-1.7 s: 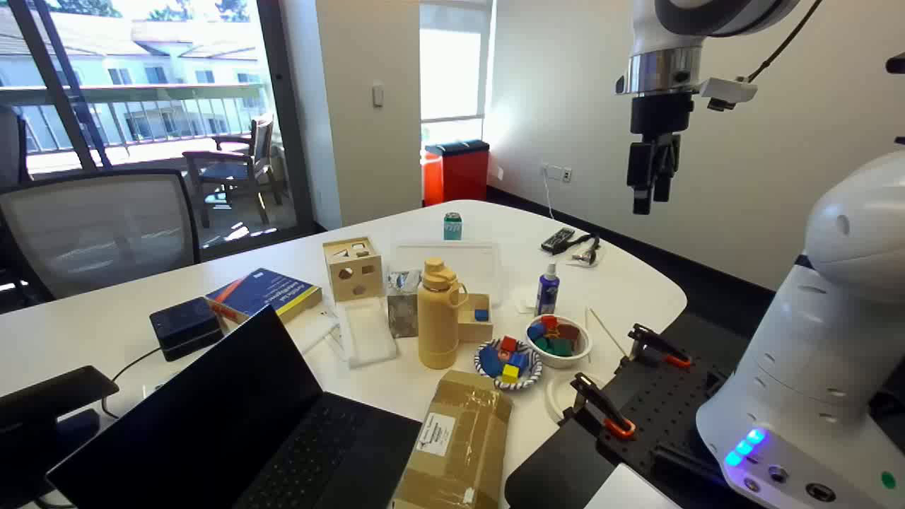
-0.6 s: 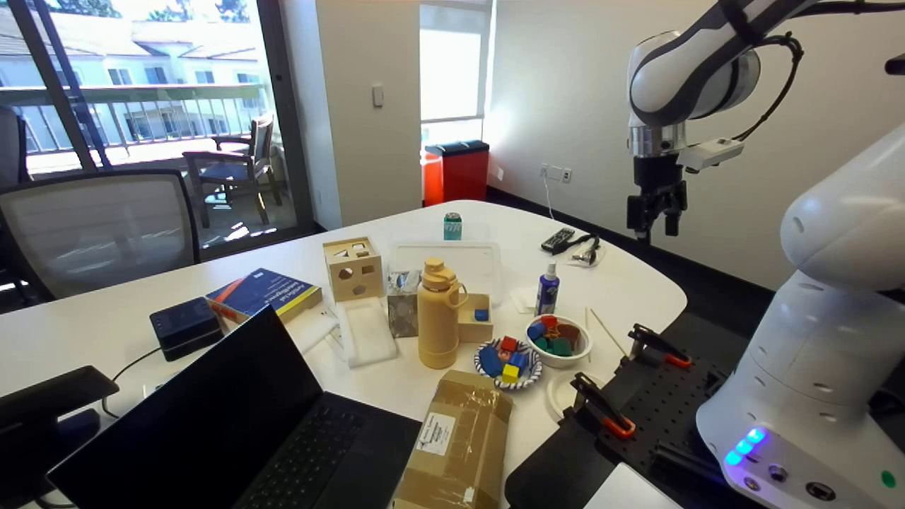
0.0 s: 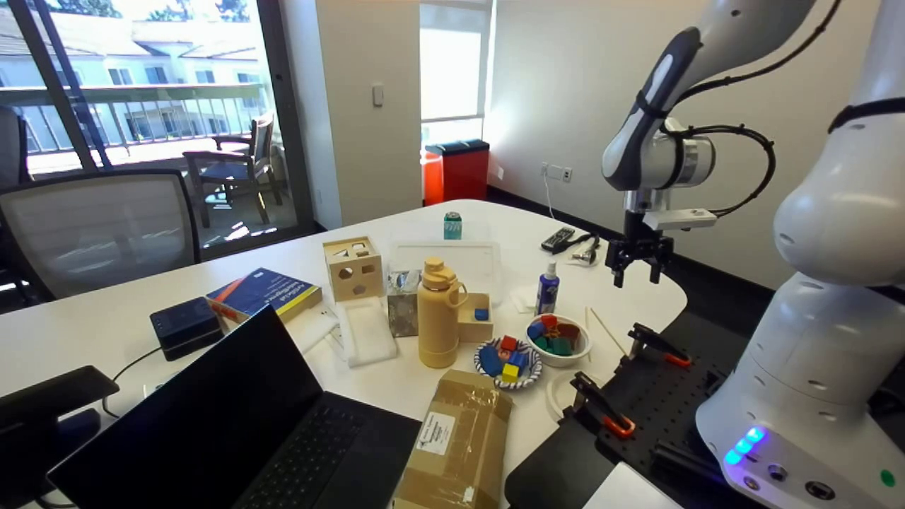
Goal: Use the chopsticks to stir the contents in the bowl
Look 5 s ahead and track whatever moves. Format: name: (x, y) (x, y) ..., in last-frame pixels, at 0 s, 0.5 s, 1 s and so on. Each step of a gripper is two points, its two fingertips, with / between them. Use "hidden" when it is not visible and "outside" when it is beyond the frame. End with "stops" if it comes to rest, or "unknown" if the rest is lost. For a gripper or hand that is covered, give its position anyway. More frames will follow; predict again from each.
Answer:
wooden chopstick: (608, 332) (608, 332) (608, 332) (608, 333) (608, 333) (609, 334) (611, 334) (606, 312) (601, 291) (594, 282) (581, 298)
wooden chopstick: (587, 334) (587, 334) (588, 334) (592, 334) (596, 335) (602, 335) (608, 335) (603, 312) (597, 289) (590, 280) (577, 296)
gripper: (654, 283)/(621, 287) (621, 296)/(591, 298) (607, 310)/(579, 313) (605, 312)/(577, 315) (599, 314)/(583, 316) (598, 315)/(593, 316) (600, 315)/(595, 315) (601, 294)/(597, 294) (597, 269)/(593, 269) (586, 247)/(581, 246) (572, 265)/(567, 265)

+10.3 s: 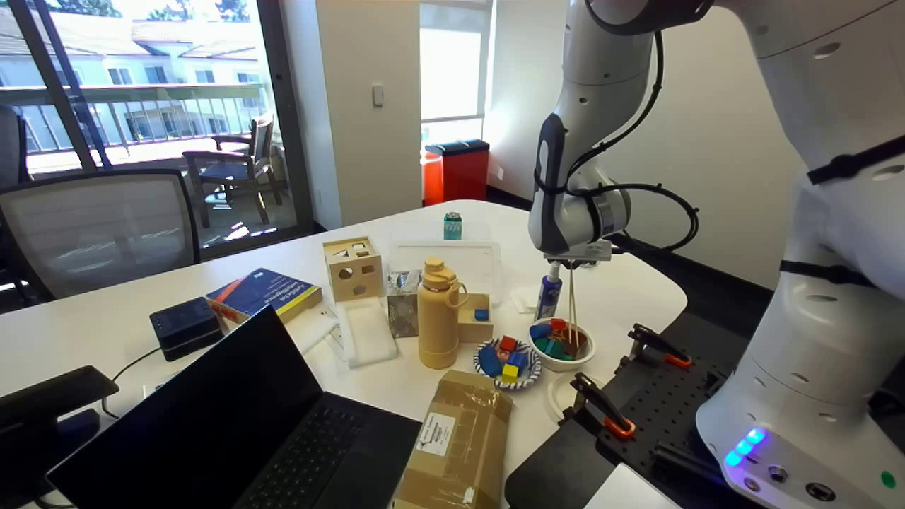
wooden chopstick: (574, 310) (577, 316) (573, 318) (578, 312) (585, 303) (586, 297) (584, 296) (582, 296) (599, 308) (609, 315) (609, 315)
wooden chopstick: (570, 308) (573, 315) (569, 316) (575, 310) (583, 300) (584, 295) (581, 297) (578, 299) (566, 309) stops
gripper: (574, 268)/(569, 268) (577, 275)/(572, 275) (568, 279)/(563, 279) (578, 269)/(573, 268) (596, 264)/(591, 264) (591, 263)/(586, 261) (591, 277)/(587, 276) (593, 284)/(589, 283) (589, 292)/(585, 291) (591, 294)/(577, 291) (598, 284)/(570, 278)

